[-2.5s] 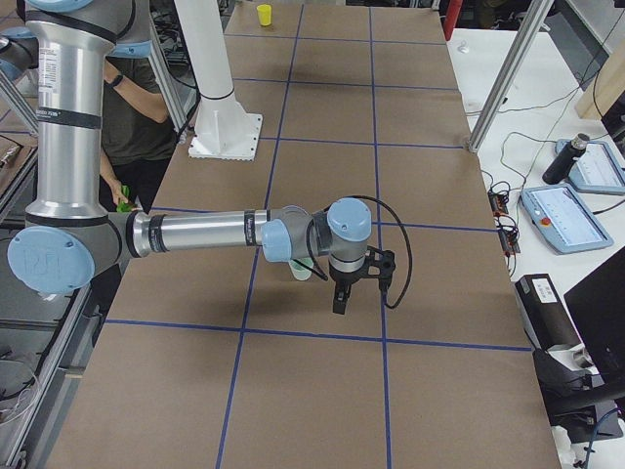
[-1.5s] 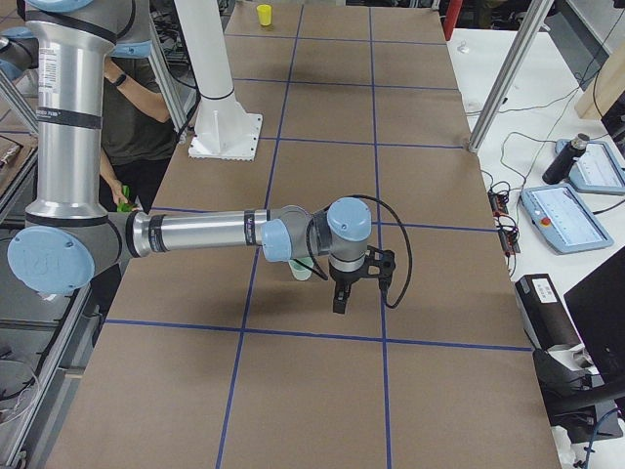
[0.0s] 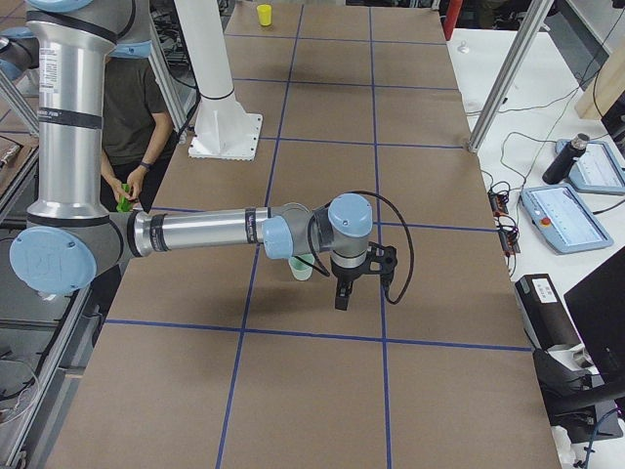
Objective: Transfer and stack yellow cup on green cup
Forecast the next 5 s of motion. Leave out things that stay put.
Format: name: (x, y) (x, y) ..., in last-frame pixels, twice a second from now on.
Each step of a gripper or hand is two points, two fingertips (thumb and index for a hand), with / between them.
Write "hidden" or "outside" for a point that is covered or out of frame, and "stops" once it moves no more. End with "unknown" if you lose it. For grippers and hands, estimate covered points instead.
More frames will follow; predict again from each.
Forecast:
robot's left gripper: outside outside outside outside (334, 4)/(345, 10) (327, 15)/(340, 22) (310, 18)/(324, 25) (293, 16)/(309, 21) (280, 17)/(295, 19) (269, 20)/(284, 20) (267, 20)/(281, 19)
robot's right gripper: (349, 273)/(343, 304) (348, 274)/(342, 305) (347, 274)/(341, 306) (348, 273)/(342, 305) (347, 275)/(341, 306) (348, 274)/(342, 305) (348, 272)/(344, 302) (351, 269)/(350, 299) (352, 264)/(352, 294) stops

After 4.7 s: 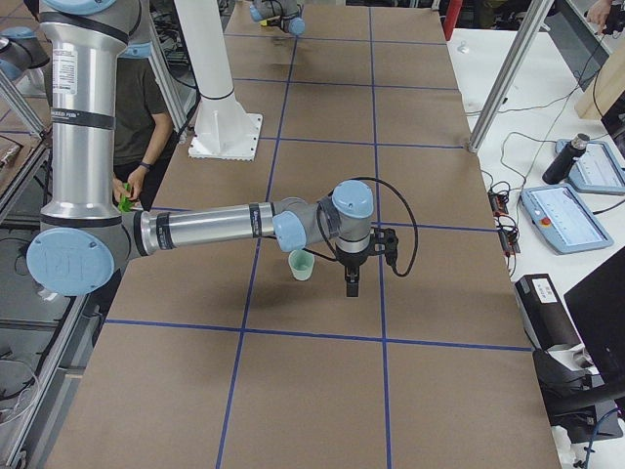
robot's left gripper: (268, 21)/(283, 20) (266, 19)/(280, 18) (262, 19)/(276, 18) (258, 19)/(272, 18) (257, 18)/(271, 17) (255, 19)/(270, 17) (255, 18)/(270, 16) (255, 18)/(268, 17) (256, 9)/(267, 8) outside outside
robot's right gripper: (351, 264)/(352, 293) (353, 264)/(355, 293) (353, 261)/(355, 290) (354, 261)/(356, 290) (353, 260)/(356, 288) (354, 259)/(357, 287) (355, 255)/(358, 284) stops

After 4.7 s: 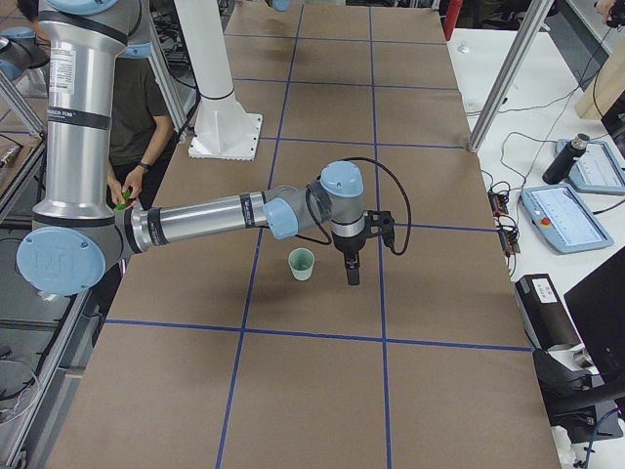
yellow cup: hidden hidden hidden hidden hidden (302, 4) (318, 8) (339, 13) (358, 23) (373, 42) (384, 60)
hand on the left: (123, 198)/(119, 206) (122, 191)/(118, 199) (121, 183)/(116, 192) (123, 181)/(118, 189) (125, 179)/(120, 188) (127, 178)/(123, 186) (128, 185)/(122, 192) (127, 193)/(121, 200) (126, 199)/(120, 206) (122, 199)/(117, 207) (119, 199)/(116, 207)
hand on the right: (124, 191)/(128, 200) (121, 197)/(126, 205) (119, 203)/(123, 210) (117, 204)/(122, 211) (116, 203)/(121, 210) (115, 202)/(120, 209) (119, 199)/(123, 207) (123, 195)/(127, 205) stops
robot's left gripper: outside outside outside outside outside/(285, 1) outside/(298, 4) (307, 5)/(316, 12) (329, 9)/(337, 17) (352, 24)/(359, 33) (371, 47)/(376, 56) (383, 59)/(386, 68)

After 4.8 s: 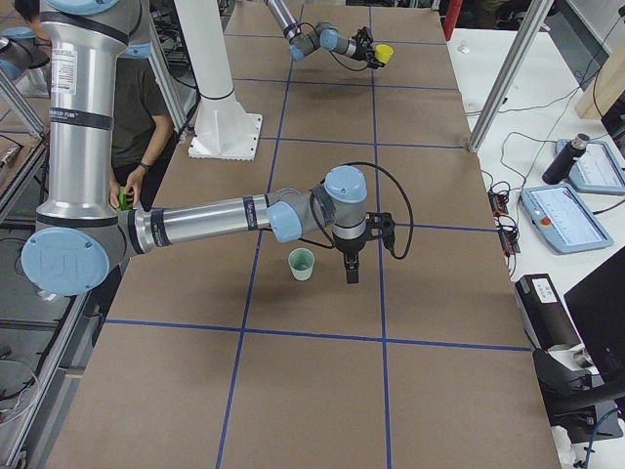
yellow cup: (383, 54) (385, 69) (387, 84) hidden hidden hidden (355, 125) stops
hand on the right: (126, 191)/(132, 204) (126, 191)/(130, 203) (126, 191)/(129, 202) (126, 191)/(128, 203) (125, 190)/(128, 204) (121, 185)/(127, 203) (118, 181)/(127, 202) (116, 180)/(127, 201) (119, 178)/(129, 199) (120, 181)/(128, 198) (122, 183)/(128, 198)
robot's left gripper: (378, 55)/(382, 64) (388, 66)/(391, 74) (385, 86)/(385, 95) (378, 105)/(376, 113) (371, 114)/(365, 122) (368, 119)/(358, 126) (362, 125)/(352, 132) stops
robot's right gripper: (351, 252)/(353, 281) (352, 249)/(355, 278) (361, 230)/(366, 258) (368, 197)/(378, 221) (370, 169)/(383, 190) (366, 139)/(377, 160) (362, 118)/(368, 139) (367, 113)/(372, 133) (367, 115)/(372, 133) (360, 119)/(363, 132) (358, 119)/(360, 131)

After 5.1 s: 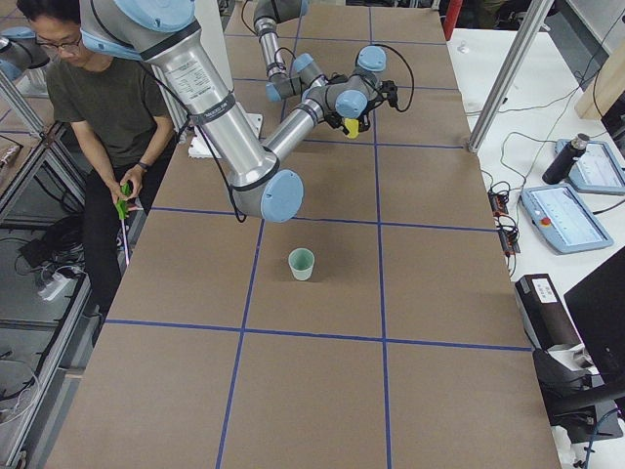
yellow cup: (353, 125) (352, 124) (350, 123) (350, 122) (355, 130) (366, 150) (353, 179) (334, 210) (319, 234) (316, 241) (312, 246)
hand on the left: (126, 196)/(118, 205) (125, 199)/(118, 206) (124, 201)/(118, 208) (125, 202)/(119, 208) (127, 201)/(120, 207) (126, 201)/(119, 207) (124, 198)/(118, 204) (121, 193)/(116, 200) (118, 189)/(114, 197) stops
robot's left gripper: (358, 125)/(348, 132) (358, 125)/(348, 132) (358, 125)/(347, 132) (359, 122)/(344, 131) (358, 118)/(343, 127) (358, 114)/(343, 122) (372, 103)/(363, 110) (382, 95)/(379, 101) (398, 70)/(396, 79) (400, 65)/(397, 74) (400, 64)/(397, 74)
robot's right gripper: (358, 119)/(360, 131) (357, 121)/(358, 130) (357, 124)/(358, 127) (356, 125)/(356, 126) (361, 129)/(361, 129) (369, 150)/(369, 151) (357, 191)/(357, 192) (330, 226)/(330, 227) (317, 242)/(316, 243) (313, 247)/(313, 248) (308, 251)/(308, 252)

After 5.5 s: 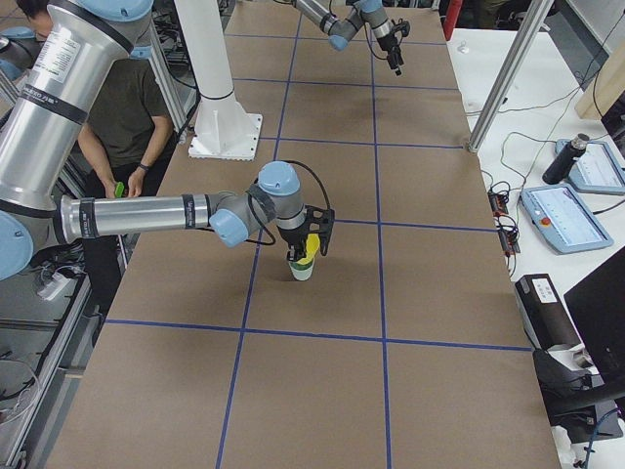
hand on the right: (129, 188)/(130, 197) (129, 188)/(128, 198) (128, 189)/(125, 199) (127, 189)/(122, 199) (122, 186)/(122, 199) (117, 183)/(122, 199) (119, 184)/(121, 202) (123, 187)/(122, 203) stops
robot's left gripper: (400, 64)/(398, 74) (400, 64)/(398, 74) (400, 64)/(398, 74) (400, 64)/(398, 74) (402, 60)/(400, 70) (407, 40)/(404, 51) (393, 19)/(391, 26) (375, 10)/(371, 16) outside outside outside
robot's right gripper: (304, 255)/(303, 256) (302, 257)/(302, 258) (304, 257)/(304, 258) (304, 253)/(302, 262) (310, 241)/(305, 266) (335, 238)/(331, 265) (349, 238)/(347, 265) (359, 251)/(358, 279) (352, 271)/(354, 302) (344, 281)/(347, 313) (344, 287)/(345, 319)

